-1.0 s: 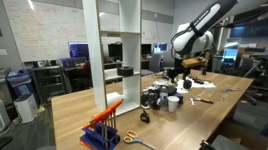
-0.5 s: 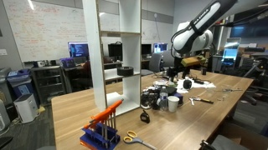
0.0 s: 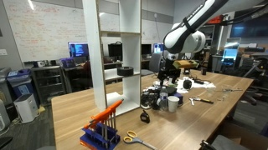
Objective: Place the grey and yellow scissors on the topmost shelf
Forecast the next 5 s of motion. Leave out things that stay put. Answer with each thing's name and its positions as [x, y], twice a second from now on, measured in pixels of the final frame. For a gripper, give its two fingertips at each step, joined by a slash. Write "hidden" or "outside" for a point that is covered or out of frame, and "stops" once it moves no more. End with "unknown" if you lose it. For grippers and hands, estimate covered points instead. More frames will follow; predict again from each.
grey and yellow scissors: [138, 140] [138, 140] [138, 140] [138, 140] [138, 140] [138, 140] [138, 140] [138, 139] [138, 139] [139, 138] [140, 123]
gripper: [173, 83]/[162, 85] [162, 93]/[151, 94] [160, 108]/[148, 109] [163, 113]/[156, 118] [159, 127]/[156, 136] [155, 133]/[152, 143] [150, 132]/[146, 143] [147, 136]/[144, 146] [147, 138]/[145, 143] [146, 140]/[145, 141] [147, 129]/[146, 130]

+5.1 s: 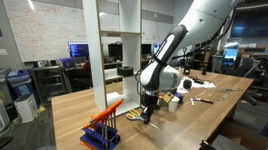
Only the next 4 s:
grey and yellow scissors: [140, 118] [138, 84] [137, 48] [135, 13] [130, 13] [126, 14] [123, 13] [123, 26] [123, 31]
gripper: [147, 123]/[146, 124] [145, 93]/[144, 94] [142, 54]/[141, 54] [140, 20]/[139, 20] [136, 20]/[134, 20] [131, 17]/[129, 17] [128, 17]/[127, 17] [128, 30]/[126, 30] [129, 30]/[125, 31]

